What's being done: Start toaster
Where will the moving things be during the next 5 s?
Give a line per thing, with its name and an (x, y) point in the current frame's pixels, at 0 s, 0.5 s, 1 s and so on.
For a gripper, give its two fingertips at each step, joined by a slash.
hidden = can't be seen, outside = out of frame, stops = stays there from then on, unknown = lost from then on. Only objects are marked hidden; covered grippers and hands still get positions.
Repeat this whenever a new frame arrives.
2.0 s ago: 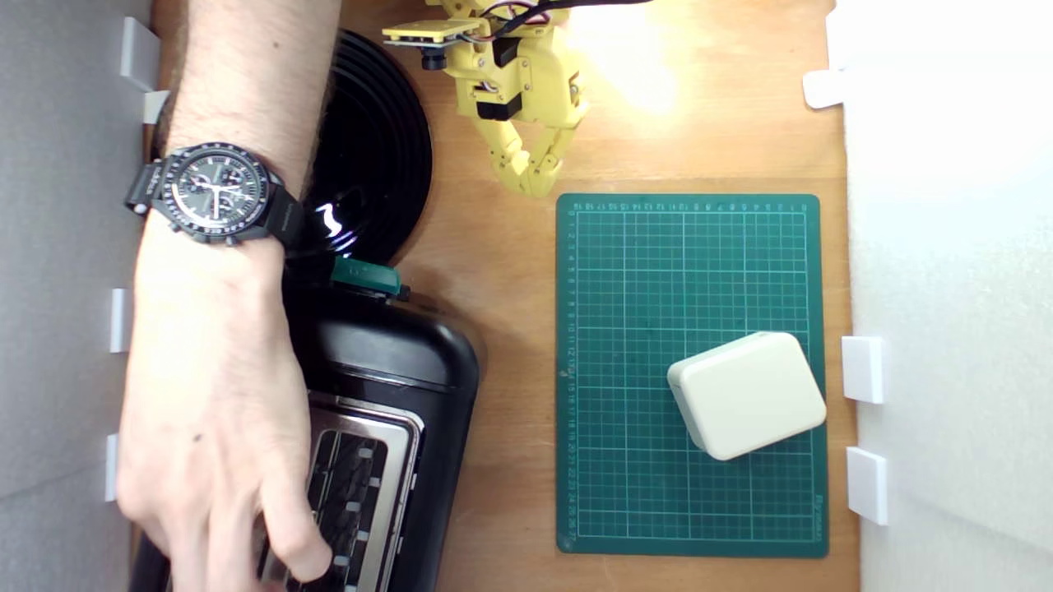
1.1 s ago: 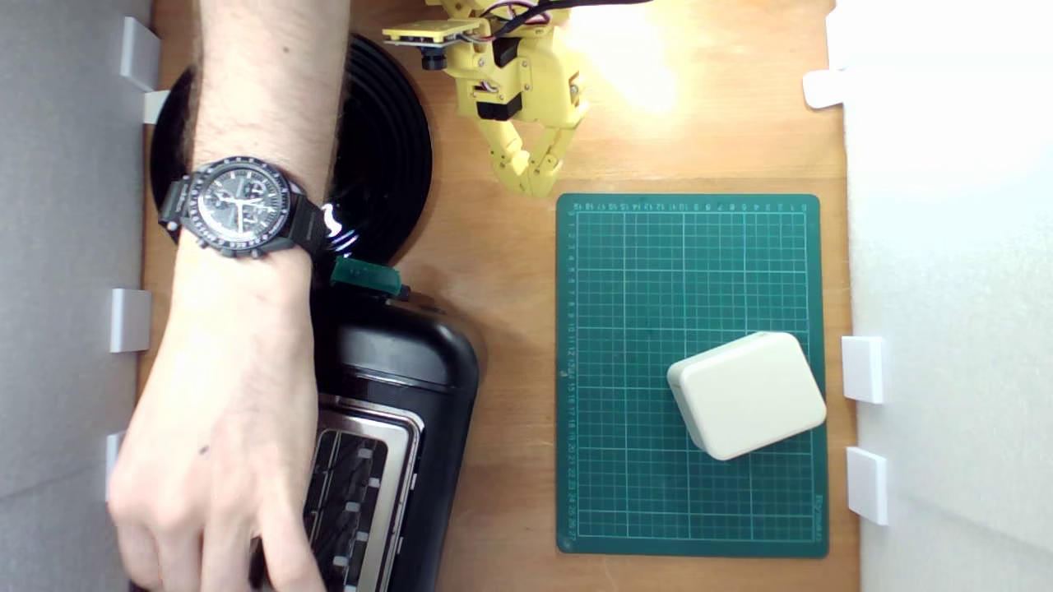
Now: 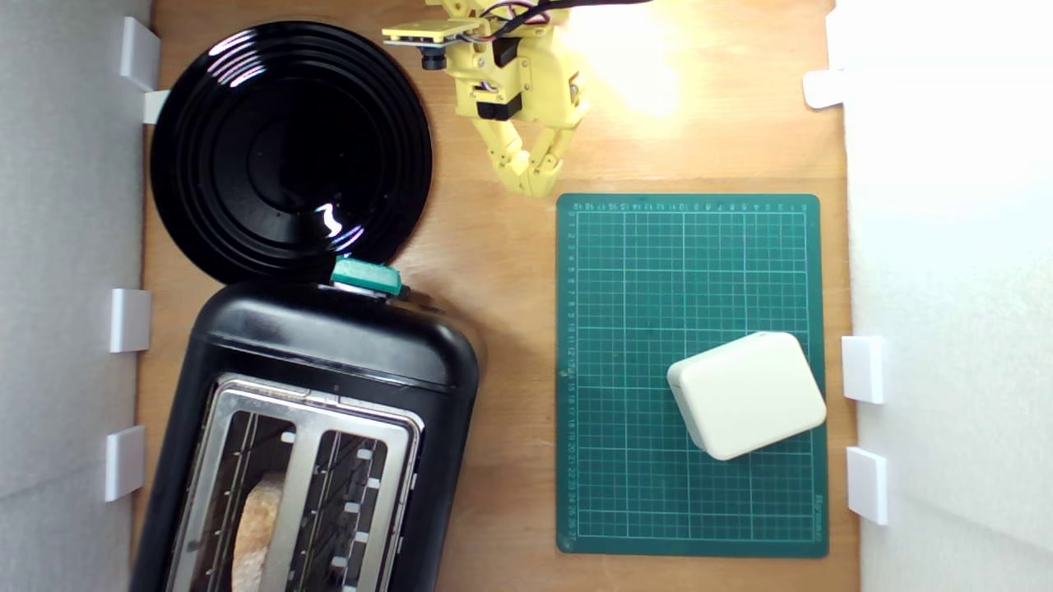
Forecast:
yellow gripper: (523, 191)/(538, 194) (523, 191)/(538, 194) (523, 191)/(538, 194) (523, 191)/(538, 194) (495, 192)/(511, 195) (452, 196)/(472, 200) (403, 209)/(424, 215) (371, 225)/(393, 233) (344, 242)/(365, 252) (353, 256)/(374, 266) (359, 268)/(381, 278)

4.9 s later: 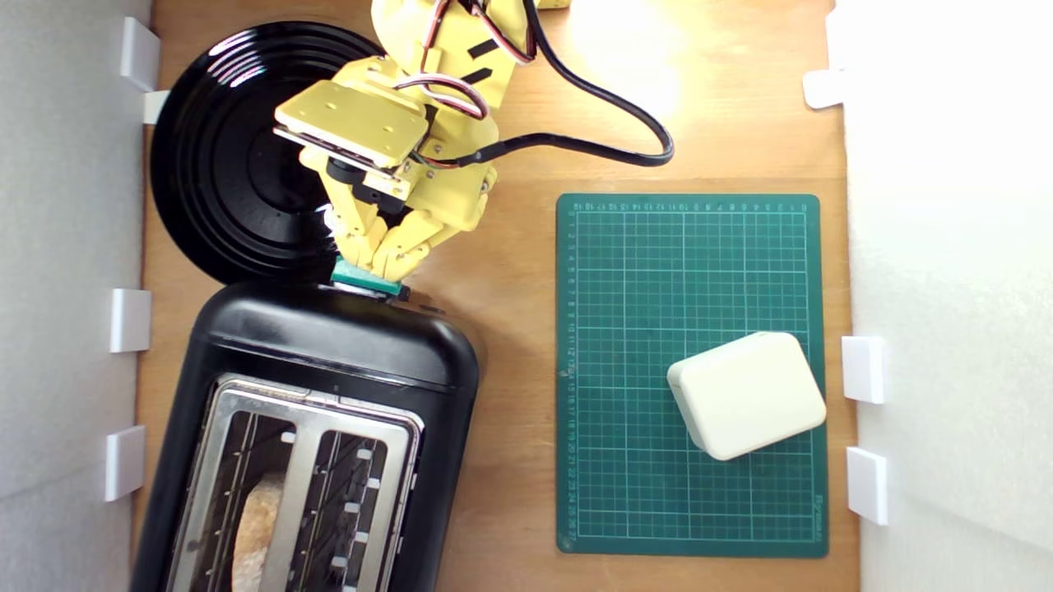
teal toaster lever: (367, 276) (367, 276) (369, 278) (373, 280) (377, 281) (380, 282) (383, 282) stops
slice of bread: (258, 543) (258, 543) (260, 541) (264, 534) (269, 525) (273, 520) (278, 514) (282, 509) stops
yellow gripper: (360, 268)/(382, 278) (355, 270)/(377, 280) (357, 276)/(378, 285) (348, 283)/(370, 291) (355, 285)/(374, 291) (359, 285)/(377, 291) (363, 286)/(381, 291) stops

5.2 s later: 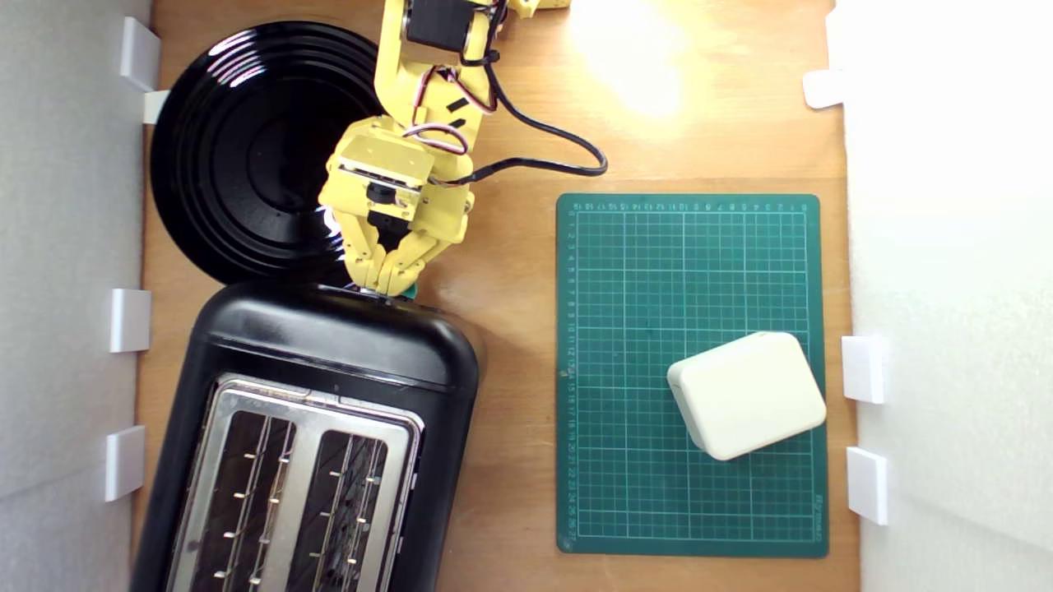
yellow gripper: (370, 289)/(387, 294) (369, 288)/(385, 293) (364, 281)/(380, 286) (367, 281)/(383, 286) (369, 281)/(385, 286) (372, 260)/(390, 265) (385, 252)/(404, 257) (415, 243)/(435, 249) (481, 207)/(500, 211) (503, 199)/(521, 202) (510, 198)/(527, 202)

